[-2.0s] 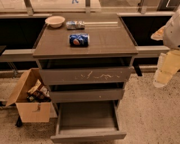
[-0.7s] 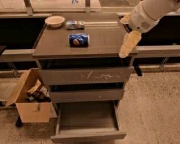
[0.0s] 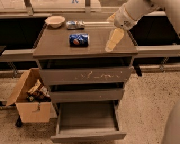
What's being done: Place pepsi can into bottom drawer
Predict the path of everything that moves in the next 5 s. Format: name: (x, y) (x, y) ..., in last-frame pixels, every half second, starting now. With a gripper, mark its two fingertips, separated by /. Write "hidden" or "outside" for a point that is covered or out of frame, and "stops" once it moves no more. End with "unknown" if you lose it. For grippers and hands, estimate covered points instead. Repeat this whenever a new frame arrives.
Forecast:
blue pepsi can: (79, 40) (79, 40) (79, 40) (79, 40) (79, 40) (78, 39) (77, 38) (86, 32) (94, 31) (93, 36) (94, 49)
robot gripper with yellow fingers: (108, 50)/(107, 20) (101, 48)/(102, 20) (95, 47)/(98, 21) (90, 47)/(94, 23) (85, 47)/(91, 26) (81, 45)/(84, 32) (79, 44)/(81, 33) (88, 38)/(90, 27) (96, 38)/(98, 24) (96, 43)/(98, 29) (97, 56)/(98, 42)

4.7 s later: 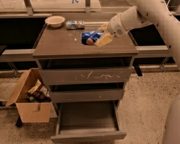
blue pepsi can: (93, 38) (95, 55) (96, 73) (97, 84) (93, 93) (92, 109) (91, 116) (91, 118) stops
robot gripper with yellow fingers: (96, 45)/(97, 30) (97, 62)/(98, 48) (99, 79)/(99, 66) (99, 91)/(99, 77) (96, 99)/(96, 87) (94, 114)/(95, 104) (93, 121)/(94, 111) (93, 123)/(94, 113) stops

